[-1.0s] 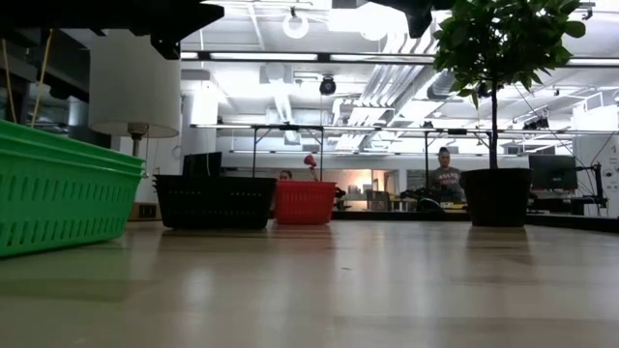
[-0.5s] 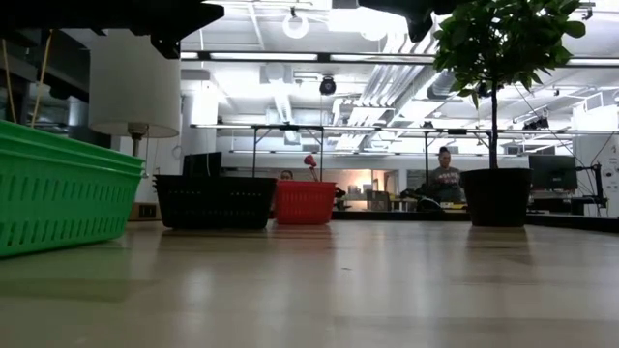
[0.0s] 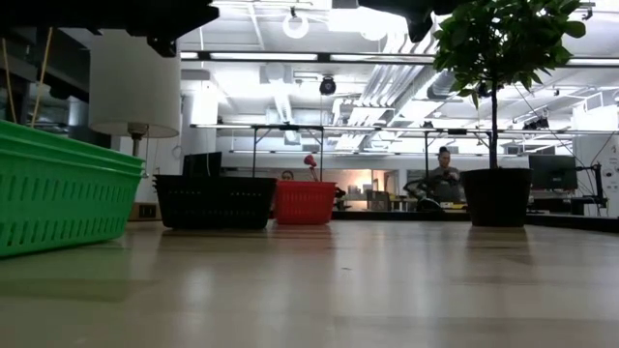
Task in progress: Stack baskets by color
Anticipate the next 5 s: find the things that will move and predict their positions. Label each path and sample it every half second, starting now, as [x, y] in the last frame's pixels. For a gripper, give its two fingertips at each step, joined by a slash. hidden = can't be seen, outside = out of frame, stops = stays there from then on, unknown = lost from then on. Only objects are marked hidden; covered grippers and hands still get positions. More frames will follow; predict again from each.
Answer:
robot's left gripper: [219, 10]/outside [177, 12]/[177, 12] [174, 62]/[174, 62] [160, 82]/[160, 82] [159, 89]/[159, 89] [159, 89]/[159, 89] [159, 89]/[159, 89] [159, 88]/[159, 88] [156, 80]/[156, 80] [153, 64]/[153, 64] [153, 66]/[153, 66]
robot's right gripper: outside outside outside outside [410, 19]/[410, 19] [469, 50]/[469, 50] [484, 87]/[484, 87] [478, 93]/[478, 93] stops

